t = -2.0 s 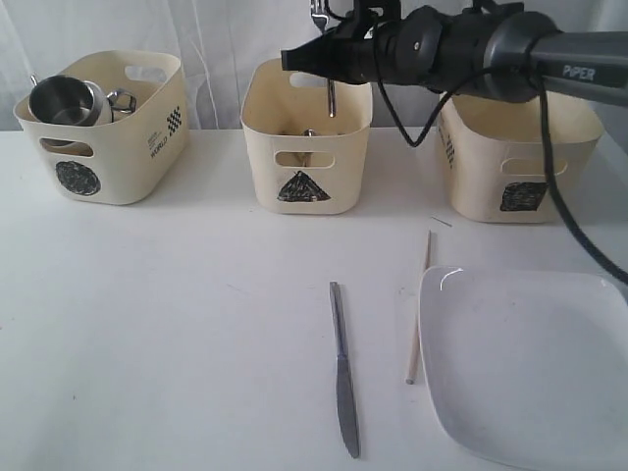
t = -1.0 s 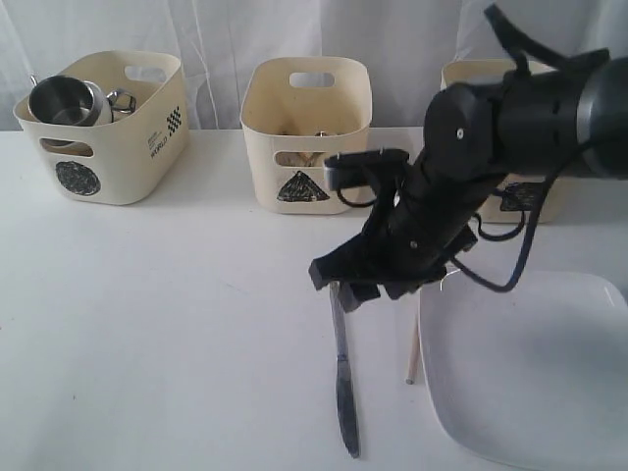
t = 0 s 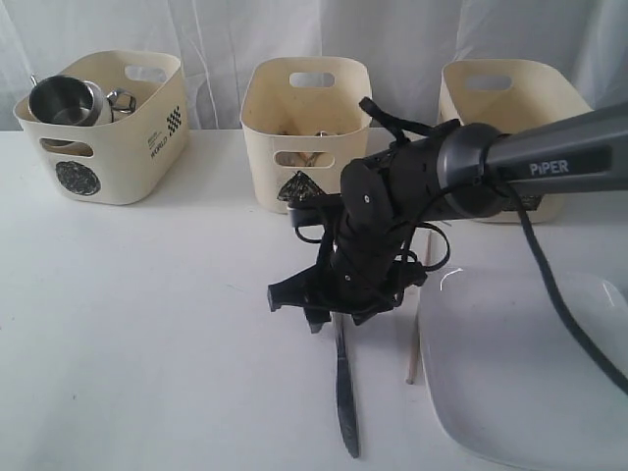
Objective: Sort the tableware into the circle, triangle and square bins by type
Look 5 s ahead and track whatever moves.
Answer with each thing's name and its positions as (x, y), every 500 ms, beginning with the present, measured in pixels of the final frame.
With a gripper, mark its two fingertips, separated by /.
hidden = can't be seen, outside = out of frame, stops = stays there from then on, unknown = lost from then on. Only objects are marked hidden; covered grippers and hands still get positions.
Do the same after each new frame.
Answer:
metal table knife: (343, 371) (323, 331) (302, 291) (327, 153) (337, 81) (322, 106) (328, 130) hidden hidden hidden hidden
robot's right gripper: (312, 325)/(353, 317) (332, 333)/(345, 329) (285, 246)/(296, 246) (376, 15)/(386, 18) outside/(350, 1) (312, 45)/(334, 50) (328, 78)/(353, 74) (405, 261)/(436, 234) (362, 314)/(398, 289) (403, 230)/(442, 226) (405, 238)/(442, 240)

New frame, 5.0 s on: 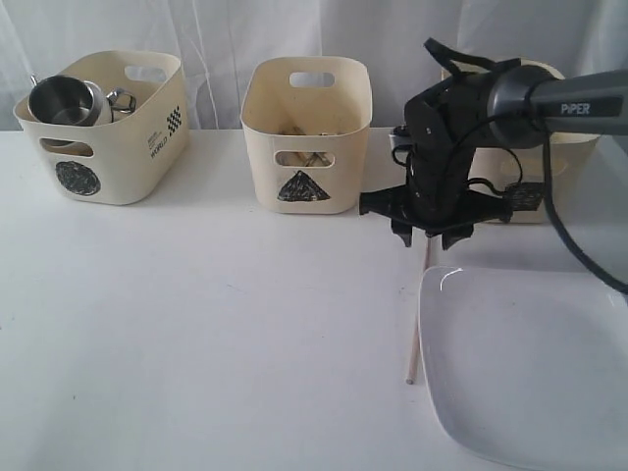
wooden chopstick: (419, 307) (399, 231) (378, 154) (364, 118) (353, 108) (343, 99) (334, 104) (330, 113) stops
white square plate: (534, 367) (534, 367) (534, 367) (534, 367) (534, 367) (534, 367) (534, 367) (534, 367) (534, 367) (531, 365) (524, 359)
robot's right gripper: (405, 238)/(442, 240) (402, 251)/(406, 251) (350, 170)/(354, 170) outside outside outside (334, 40)/(357, 41) (362, 252)/(396, 229) (428, 419)/(460, 367) (415, 459)/(445, 406) (457, 456)/(479, 406)

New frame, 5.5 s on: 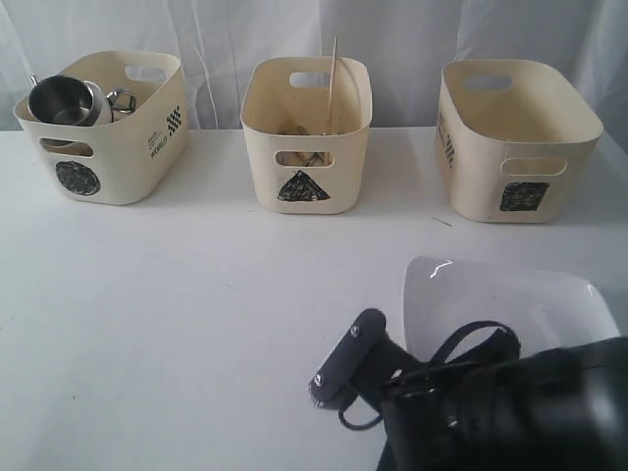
white square plate: (517, 353) (500, 211) (564, 78) (555, 52) (514, 70) (493, 110) (488, 119) stops
robot's right gripper: (431, 426)/(442, 411) (464, 224)/(469, 220) (531, 16)/(537, 12) outside (450, 27)/(453, 25) (427, 69)/(431, 67) (449, 55)/(479, 39) (621, 165)/(621, 165) outside outside outside

